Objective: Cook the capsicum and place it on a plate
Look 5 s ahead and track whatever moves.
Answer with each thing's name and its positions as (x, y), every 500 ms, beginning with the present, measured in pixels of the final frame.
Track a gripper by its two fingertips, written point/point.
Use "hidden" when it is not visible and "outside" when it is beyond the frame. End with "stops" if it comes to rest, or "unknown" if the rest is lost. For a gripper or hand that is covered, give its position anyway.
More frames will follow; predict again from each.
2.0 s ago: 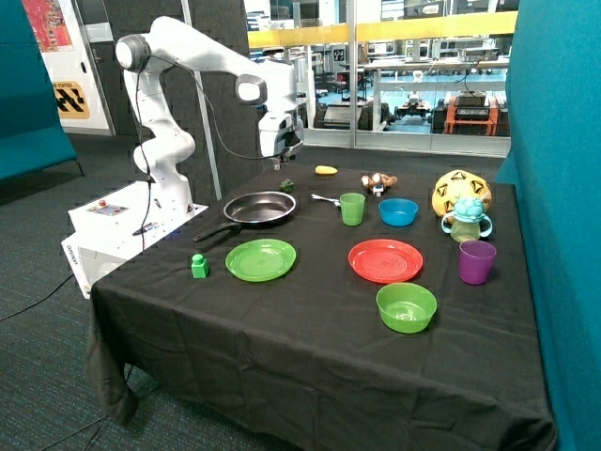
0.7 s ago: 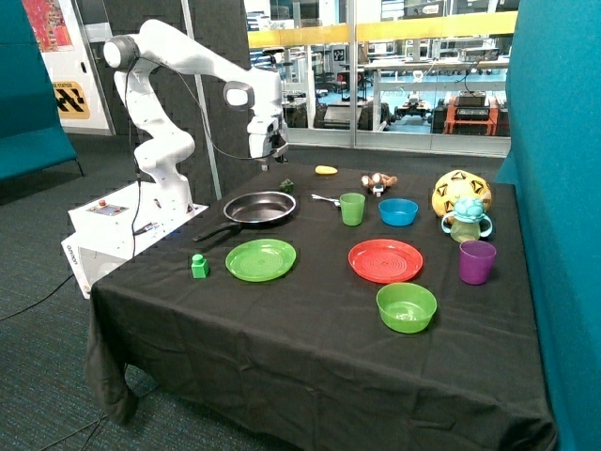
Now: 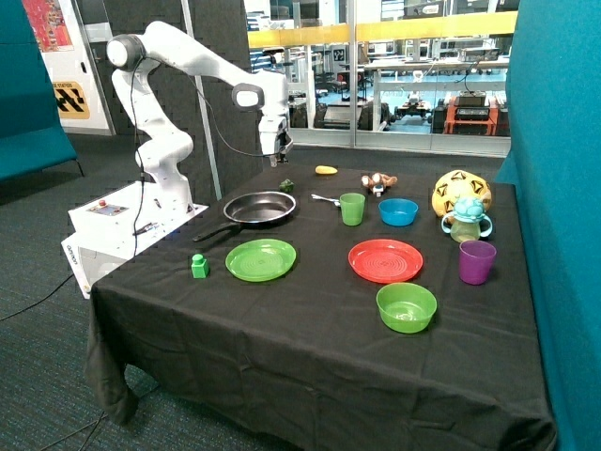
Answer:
gripper: (278, 164)/(282, 160) (279, 168)/(283, 163) (280, 170)/(285, 164) (278, 175)/(285, 169) (276, 179)/(284, 172) (274, 183)/(283, 176) (275, 186)/(284, 179) (275, 188)/(286, 182) (278, 189)/(288, 182) (281, 189)/(291, 183) (282, 191)/(292, 185)

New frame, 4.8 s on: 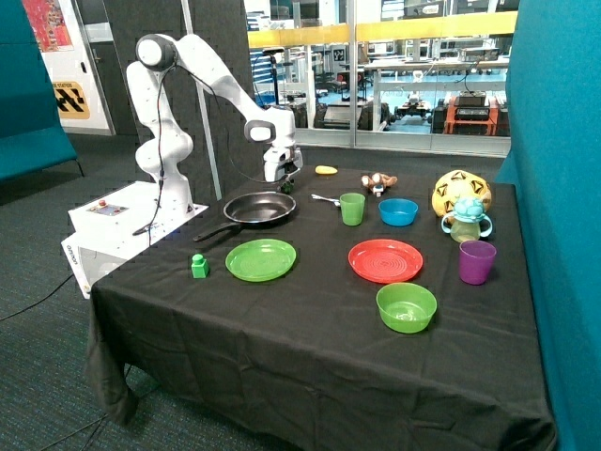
dark green capsicum: (286, 186) (286, 186) (286, 186) (286, 186) (287, 178) (287, 170) (281, 168) (274, 173) (267, 180) (263, 187) (264, 196)
gripper: (282, 190)/(292, 184) (286, 190)/(289, 188) (288, 189)/(288, 189) (288, 188)/(288, 188) (290, 181)/(290, 181) (290, 172)/(290, 172) (283, 170)/(283, 170) (275, 174)/(275, 174) (267, 179)/(267, 179) (267, 191)/(267, 191) (268, 198)/(268, 198)

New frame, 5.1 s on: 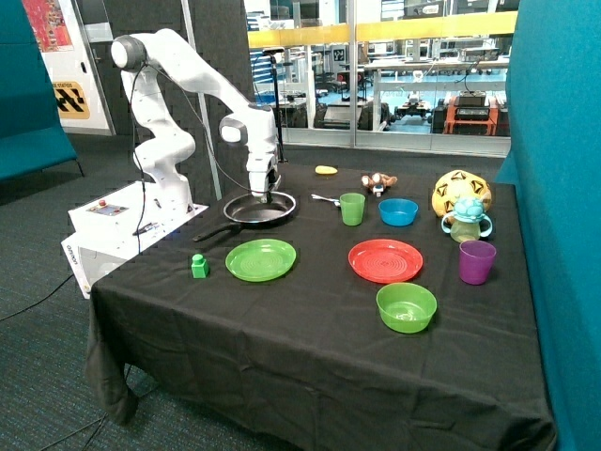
dark green capsicum: (264, 197) (263, 201) (262, 205) stops
gripper: (268, 199)/(268, 199) (265, 204)/(265, 204) (263, 209)/(266, 205) (263, 213)/(267, 204) (263, 214)/(268, 204) (263, 215)/(268, 204) (263, 214)/(268, 204) (262, 207)/(268, 197) (265, 199)/(271, 189) (269, 191)/(276, 181) (263, 183)/(272, 174)

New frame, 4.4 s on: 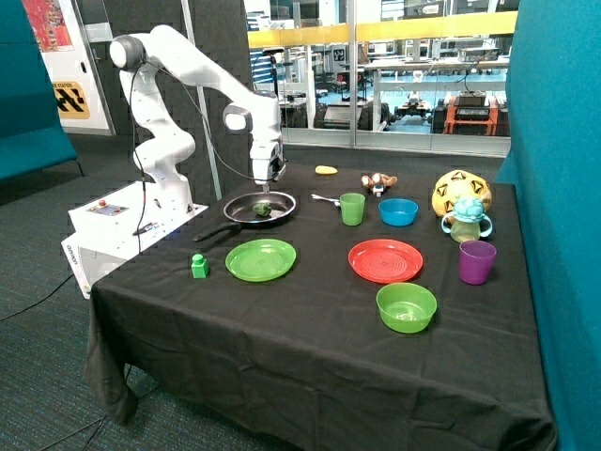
gripper: (269, 192)/(275, 183) (266, 183)/(273, 176) (257, 179)/(268, 171) (253, 171)/(264, 163) (256, 165)/(265, 157) (253, 169)/(263, 161) (255, 177)/(259, 175) (251, 187)/(264, 178) (255, 188)/(267, 180) (259, 190)/(270, 181) (256, 197)/(268, 188)

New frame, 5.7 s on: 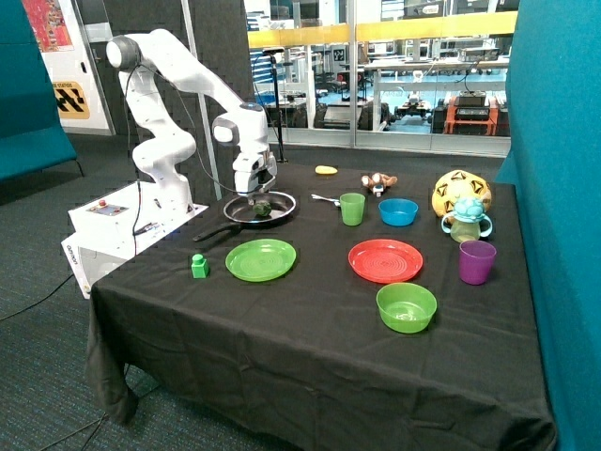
dark green capsicum: (262, 210) (262, 210) (262, 210) (262, 210) (262, 210) (262, 210) (263, 210) (264, 201) (265, 191) (268, 186) (272, 187)
gripper: (254, 204)/(266, 194) (254, 207)/(266, 197) (255, 211)/(267, 201) (257, 214)/(269, 205) (264, 212)/(264, 212) (264, 213)/(264, 213) (265, 212)/(265, 212) (266, 204)/(266, 204) (267, 194)/(267, 194) (270, 187)/(270, 187) (273, 190)/(273, 190)

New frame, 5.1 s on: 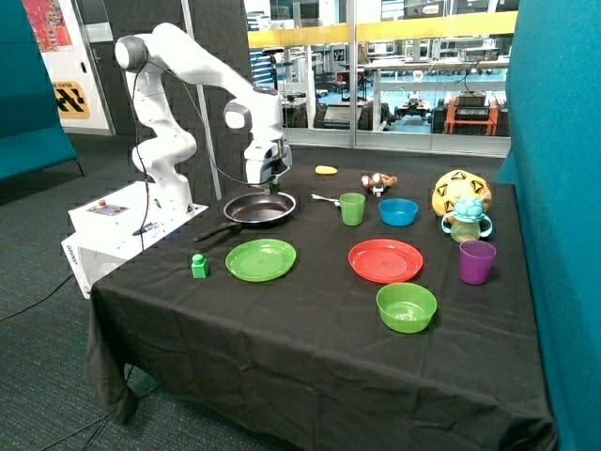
dark green capsicum: (272, 188) (274, 197) (272, 208) (266, 220) (260, 232) (254, 239) (255, 246) (256, 248) stops
gripper: (274, 191)/(274, 191) (276, 199)/(276, 199) (274, 211)/(274, 211) (270, 223)/(270, 223) (259, 234)/(259, 234) (254, 242)/(254, 242) (246, 254)/(264, 245) (246, 257)/(266, 247) (244, 259)/(268, 247) (249, 256)/(272, 244) (259, 248)/(259, 248)

